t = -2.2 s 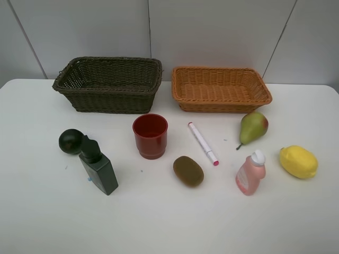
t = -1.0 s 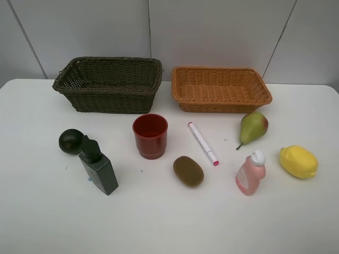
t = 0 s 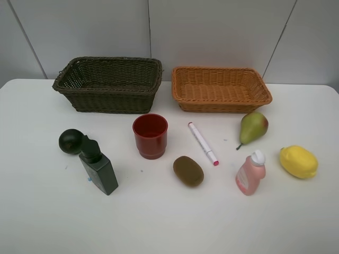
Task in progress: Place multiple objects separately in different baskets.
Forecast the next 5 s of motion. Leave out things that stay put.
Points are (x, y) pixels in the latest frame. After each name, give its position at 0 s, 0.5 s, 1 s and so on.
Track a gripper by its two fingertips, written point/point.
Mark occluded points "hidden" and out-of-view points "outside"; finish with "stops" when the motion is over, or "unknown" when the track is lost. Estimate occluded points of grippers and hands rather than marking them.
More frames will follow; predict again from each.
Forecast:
black robot gripper: outside outside outside outside (314, 142)/(328, 127) (303, 153)/(318, 136) (293, 163)/(308, 145) (287, 169)/(302, 150) (287, 170)/(302, 151) (287, 173)/(301, 154) (287, 174)/(301, 154)

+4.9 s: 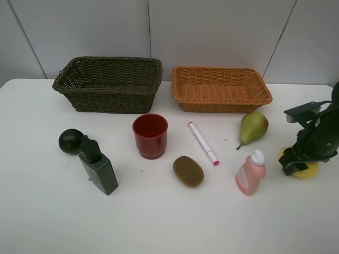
yellow lemon: (299, 162) (303, 145) (311, 77) (280, 69) (251, 82) (244, 91) (240, 89) (236, 88) stops
black robot gripper: (287, 175)/(301, 156) (289, 157)/(304, 139) (292, 88)/(311, 72) (264, 76)/(284, 66) (239, 86)/(258, 80) (234, 94)/(255, 89) (231, 94)/(256, 89) (228, 93)/(256, 89) (228, 87)/(257, 84) (237, 74)/(269, 76) (249, 80)/(287, 94)

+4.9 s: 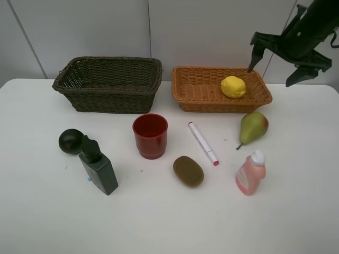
green pear: (253, 128) (253, 128) (253, 128) (253, 128) (253, 128) (253, 128) (254, 128) (256, 127) (249, 98) (241, 66) (228, 53)
black robot gripper: (249, 72)/(287, 86) (250, 104)/(285, 122) (241, 115)/(274, 135) (238, 118)/(270, 137) (236, 121)/(267, 140) (236, 125)/(265, 142) (238, 126)/(264, 140) (239, 124)/(265, 139) (234, 95)/(259, 106) (227, 63)/(253, 68) (215, 51)/(240, 52)

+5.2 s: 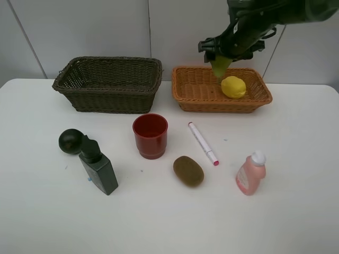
green pear: (221, 62) (215, 81) (213, 83) (211, 88) (201, 87) stops
black robot gripper: (208, 61)/(233, 61) (203, 79)/(226, 79) (201, 81)/(225, 80) (199, 80)/(226, 81) (197, 80)/(227, 79) (213, 74)/(248, 72) (229, 95)/(269, 90) (238, 128)/(283, 119) (235, 161)/(279, 151) (232, 174)/(274, 163) (228, 181)/(268, 170)

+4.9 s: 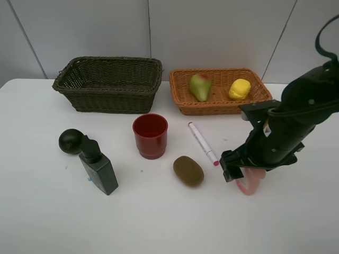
pink bottle with white cap: (251, 174) (250, 174) (249, 174) (249, 160) (249, 147) (236, 75) (198, 36) (172, 35) (138, 50) (129, 69) (127, 71)
black robot gripper: (228, 181)/(269, 170) (228, 180)/(267, 169) (241, 179)/(257, 169) (241, 166)/(257, 156) (242, 152)/(258, 143) (227, 79)/(246, 72) (190, 40)/(207, 35) (164, 38)/(180, 33) (132, 54)/(146, 49) (124, 74)/(136, 68) (123, 77)/(135, 70)

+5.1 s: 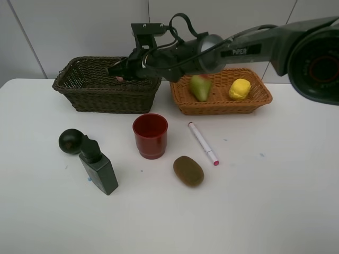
pink bottle with white cap: (127, 72) (131, 78) (139, 90) stops
black robot gripper: (122, 77)/(135, 71) (122, 80)/(137, 73) (121, 86)/(141, 78) (123, 61)/(146, 57) (144, 52)/(174, 46) (170, 82)/(202, 73) (186, 112)/(213, 106) (187, 134)/(213, 126) (188, 145)/(213, 137) (189, 148)/(213, 141) (189, 149)/(211, 142)

